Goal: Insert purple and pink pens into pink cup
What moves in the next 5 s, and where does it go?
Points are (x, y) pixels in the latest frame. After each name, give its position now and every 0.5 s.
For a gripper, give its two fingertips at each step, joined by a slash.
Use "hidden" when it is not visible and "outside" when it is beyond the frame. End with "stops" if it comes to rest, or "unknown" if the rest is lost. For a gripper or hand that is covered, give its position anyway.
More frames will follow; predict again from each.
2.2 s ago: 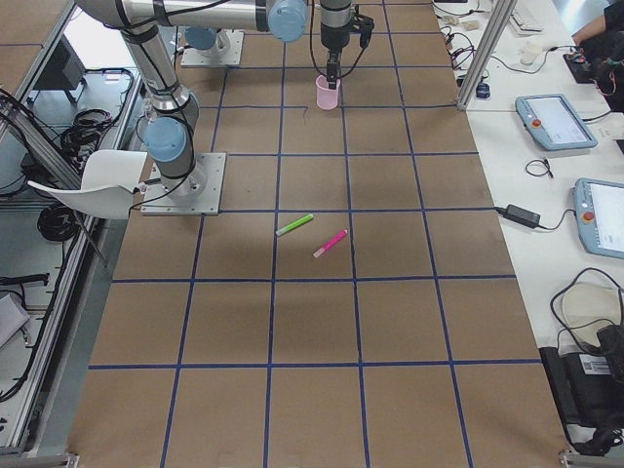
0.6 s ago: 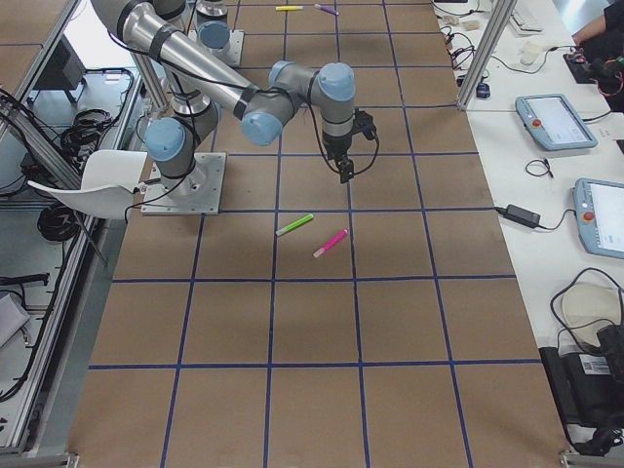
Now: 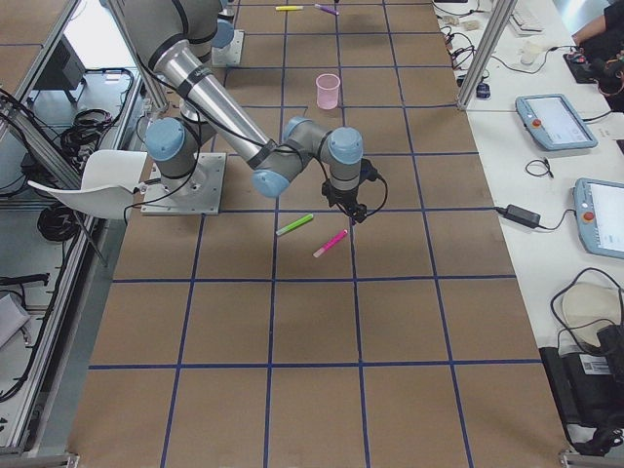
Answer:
pink pen: (331, 243) (331, 243) (331, 243) (330, 243) (337, 221) (349, 174) (355, 103) (343, 72) (339, 71) (333, 79) (328, 91)
robot's left gripper: outside/(335, 3) (341, 4)/(332, 12) (339, 8)/(330, 16) (339, 10)/(331, 18) (339, 11)/(332, 18) (338, 13)/(332, 18) (337, 12)/(331, 17) (336, 12)/(330, 17) (335, 13)/(332, 16) (338, 9)/(336, 11) (346, 1)/(345, 3)
robot's right gripper: (333, 206)/(354, 223) (338, 222)/(361, 238) (333, 224)/(353, 238) (337, 231)/(343, 236) (342, 220)/(346, 223) (364, 148)/(368, 150) (368, 78)/(371, 80) (355, 56)/(358, 59) (350, 55)/(353, 58) (346, 54)/(349, 57) (341, 48)/(352, 61)

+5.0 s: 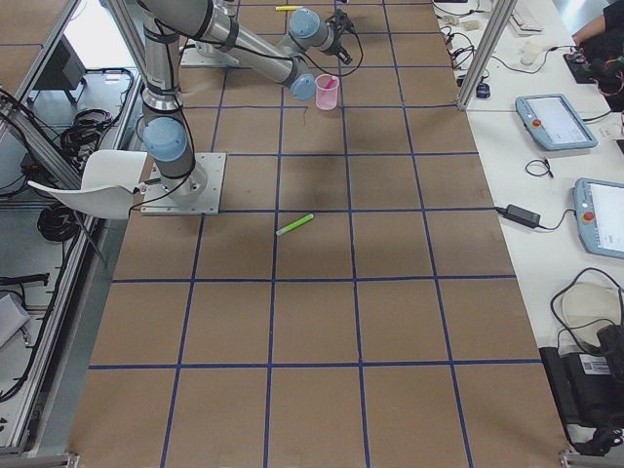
robot's left gripper: (346, 1)/(344, 3) outside outside outside/(373, 2) (371, 21)/(371, 23) (357, 44)/(357, 46) (350, 52)/(350, 54) (349, 56)/(348, 58) (346, 59)/(346, 61) (346, 55)/(345, 62) (354, 34)/(353, 44)
robot's right gripper: (341, 48)/(351, 61) (346, 59)/(356, 78) (343, 77)/(346, 99) (335, 87)/(335, 108) (334, 87)/(333, 107) (333, 85)/(331, 105) (331, 74)/(327, 95) (325, 72)/(322, 92) stops

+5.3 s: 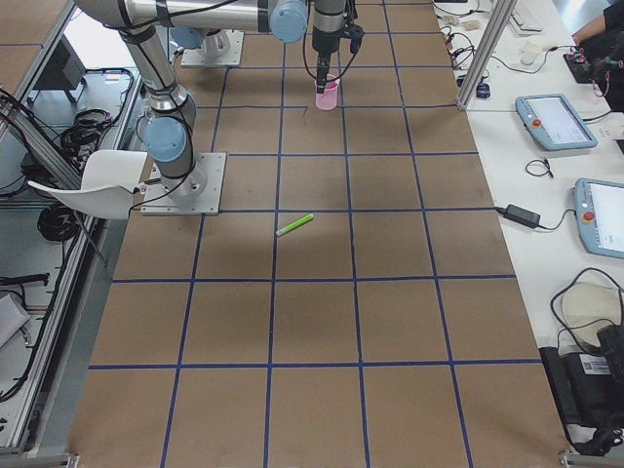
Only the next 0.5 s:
robot's left gripper: (354, 14)/(352, 26) outside

